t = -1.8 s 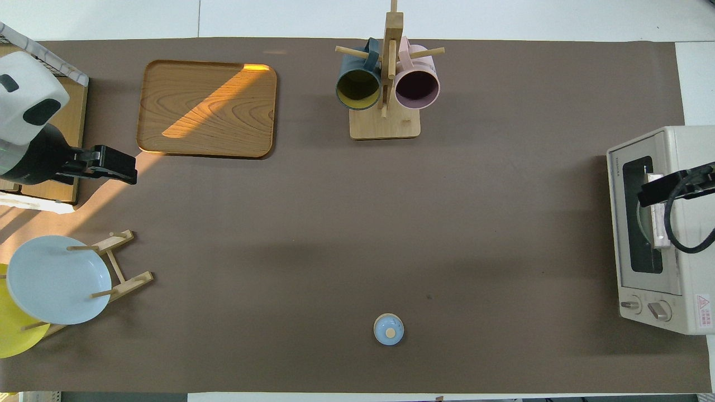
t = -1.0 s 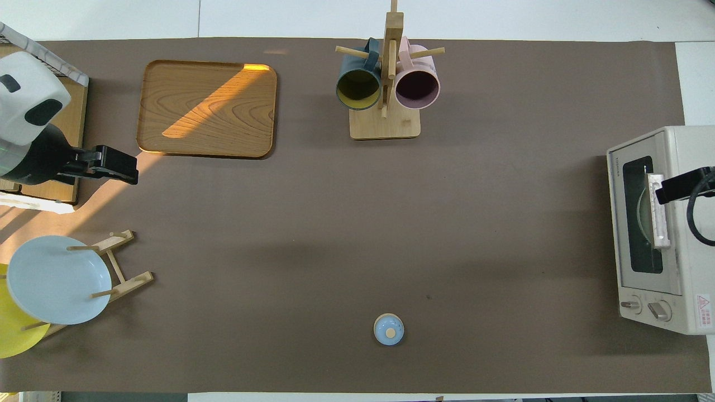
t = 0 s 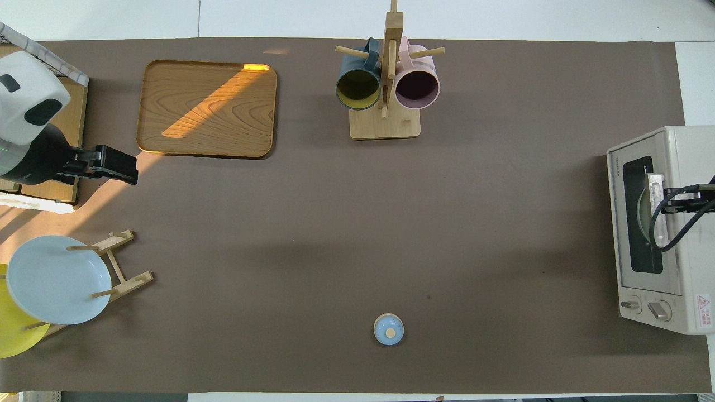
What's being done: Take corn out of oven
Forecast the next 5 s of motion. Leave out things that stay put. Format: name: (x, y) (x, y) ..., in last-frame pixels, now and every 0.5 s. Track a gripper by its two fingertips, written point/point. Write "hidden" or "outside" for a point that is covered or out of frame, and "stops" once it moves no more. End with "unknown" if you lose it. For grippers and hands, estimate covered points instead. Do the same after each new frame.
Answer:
toaster oven door: (645, 212) (645, 212) (642, 213) (621, 214) (597, 216) (584, 218) stops
pale green plate: hidden hidden hidden hidden hidden hidden hidden hidden hidden (628, 216) (584, 211)
robot's right gripper: (667, 207)/(667, 207) (661, 209)/(661, 209) (661, 212)/(660, 212) (615, 212)/(615, 212) (571, 210)/(570, 210) (539, 210)/(539, 210) (518, 206)/(517, 206) (558, 191)/(548, 191) (608, 208)/(576, 207) (592, 220)/(580, 220) (563, 216)/(562, 216)

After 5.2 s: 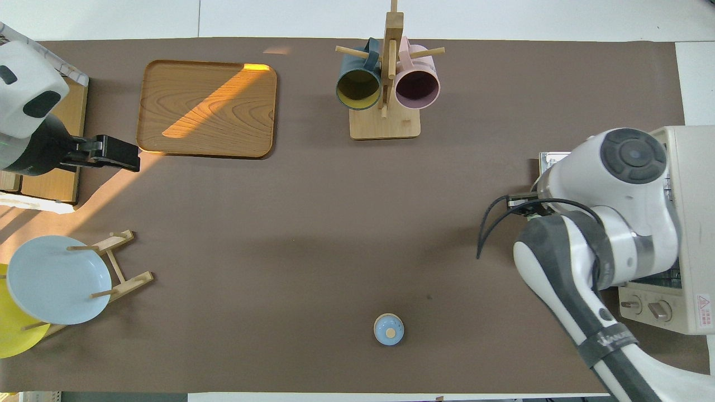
pale green plate: (569, 210) hidden (414, 207) (397, 220) (391, 225) stops
yellow corn cob: hidden (521, 210) (468, 210) (423, 242) (406, 232) hidden hidden (393, 221) stops
robot's left gripper: (133, 162)/(73, 163) (136, 161)/(76, 162) (138, 162)/(78, 163) (144, 164)/(85, 164) (150, 165)/(91, 165) (156, 166)/(97, 165) (165, 164)/(108, 163) (220, 167)/(168, 163) (309, 182)/(263, 170) (372, 216)/(335, 193) (401, 235)/(370, 209)
robot's right gripper: (530, 211)/(529, 211) (426, 194)/(425, 194) (390, 193)/(389, 193) (354, 218)/(353, 217) (354, 217)/(352, 216) (364, 219)/(337, 212) (386, 201)/(358, 194) (475, 199)/(475, 199) (522, 222)/(521, 222) (538, 224)/(538, 224) (548, 222)/(548, 222)

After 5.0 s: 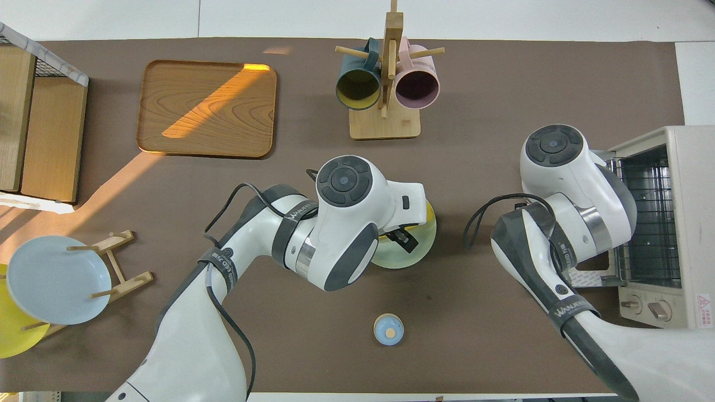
toaster oven door: (583, 218) (619, 214) (645, 212) stops
yellow corn cob: (393, 221) (393, 221) hidden hidden (395, 222) (398, 218) (342, 190) (249, 142) (205, 104) (204, 98) (205, 104)
robot's left gripper: (403, 237)/(373, 210) (413, 236)/(384, 208) (411, 233)/(383, 205) (415, 239)/(387, 211) (411, 241)/(385, 215) (408, 238)/(391, 222) (371, 206)/(350, 194) (251, 141)/(228, 139) (215, 94)/(192, 97) (216, 95)/(195, 99) (221, 99)/(192, 103)
robot's right gripper: (550, 222)/(550, 222) (621, 217)/(621, 218) (656, 220)/(655, 220) (687, 211)/(670, 211) (690, 213)/(635, 211) (700, 212)/(634, 212) (697, 210)/(632, 213) (694, 203)/(631, 205) stops

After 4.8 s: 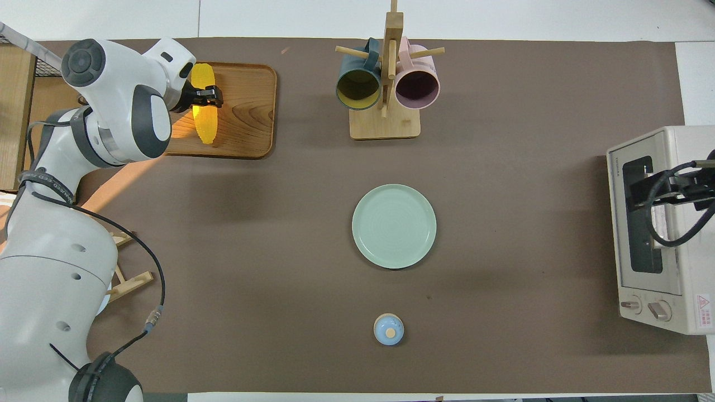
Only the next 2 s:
robot's left gripper: (217, 101)/(196, 104) (219, 89)/(182, 95) (179, 87)/(135, 92) (129, 122)/(75, 127) (81, 175)/(20, 180)

